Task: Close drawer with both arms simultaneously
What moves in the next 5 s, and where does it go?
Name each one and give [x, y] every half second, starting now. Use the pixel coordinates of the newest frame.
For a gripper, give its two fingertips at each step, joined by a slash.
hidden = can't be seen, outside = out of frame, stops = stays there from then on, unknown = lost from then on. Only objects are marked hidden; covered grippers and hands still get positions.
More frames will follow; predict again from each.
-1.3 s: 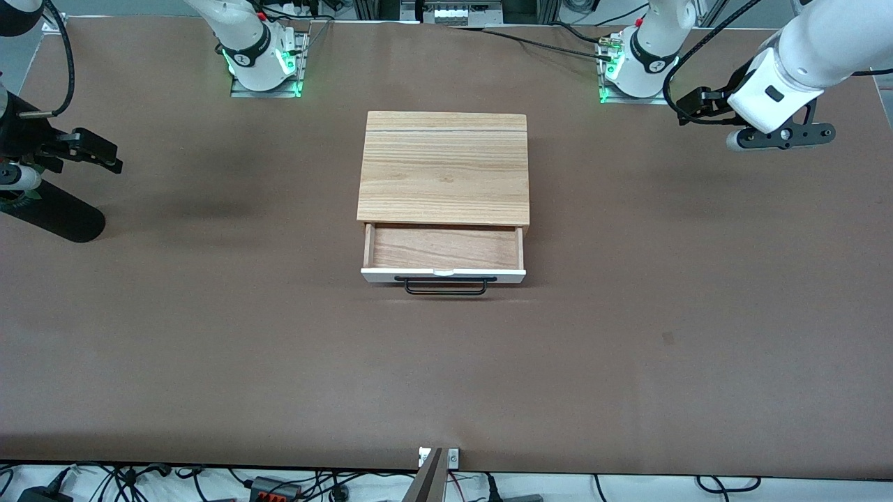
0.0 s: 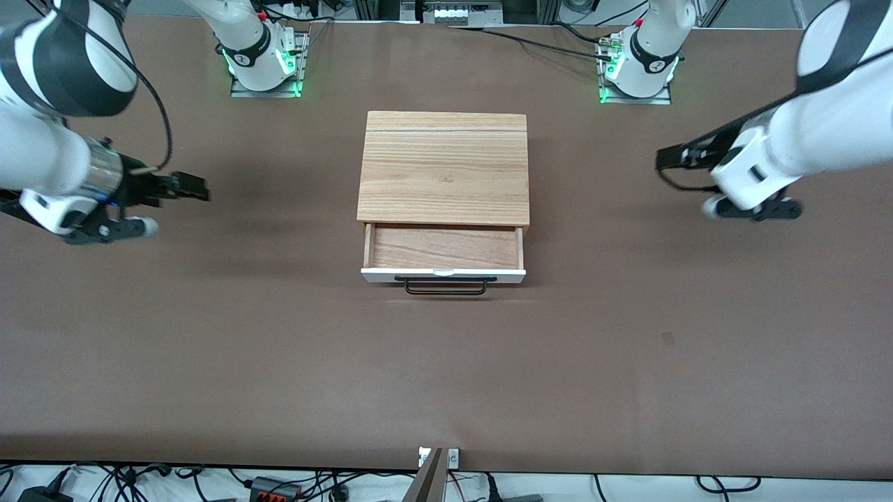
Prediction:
white-fronted wooden drawer: [444, 226] [444, 226] [444, 226] [444, 226] [444, 226] [444, 225] [444, 212] [444, 196] [445, 185] stops
robot's left gripper: [658, 164]/[706, 165] [570, 214]/[612, 218] [529, 241]/[568, 244] [513, 268]/[551, 272] [516, 295]/[555, 303] [501, 285]/[538, 295] [501, 275]/[538, 286] [497, 251]/[532, 261] [496, 242]/[530, 250] [496, 246]/[529, 253] [517, 270]/[552, 276]
robot's right gripper: [158, 201]/[203, 196] [261, 265]/[292, 260] [341, 305]/[374, 300] [348, 312]/[381, 306] [359, 301]/[392, 296] [361, 292]/[394, 287] [361, 276]/[393, 270] [365, 258]/[396, 250] [370, 245]/[401, 237] [376, 243]/[407, 234] [383, 241]/[415, 231]

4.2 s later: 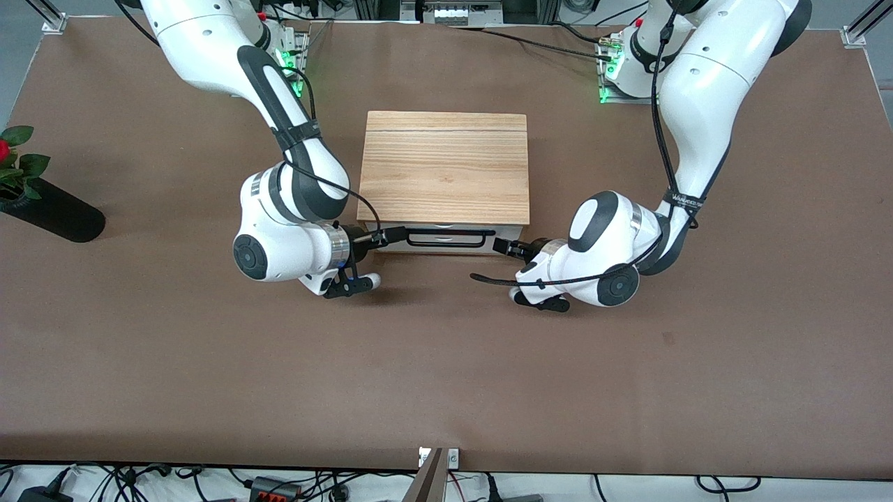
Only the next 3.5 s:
robot's left gripper: [496, 242]/[530, 250] [505, 260]/[539, 266] [555, 261]/[593, 270] [626, 231]/[669, 240] [682, 184]/[733, 193] [723, 149]/[780, 153] [686, 109]/[743, 112] [690, 116]/[744, 120]
robot's right gripper: [373, 243]/[404, 235] [379, 242]/[410, 233] [384, 242]/[417, 230] [340, 266]/[380, 248] [218, 237]/[269, 225] [78, 179]/[133, 179] [57, 172]/[110, 176] [59, 166]/[113, 169]

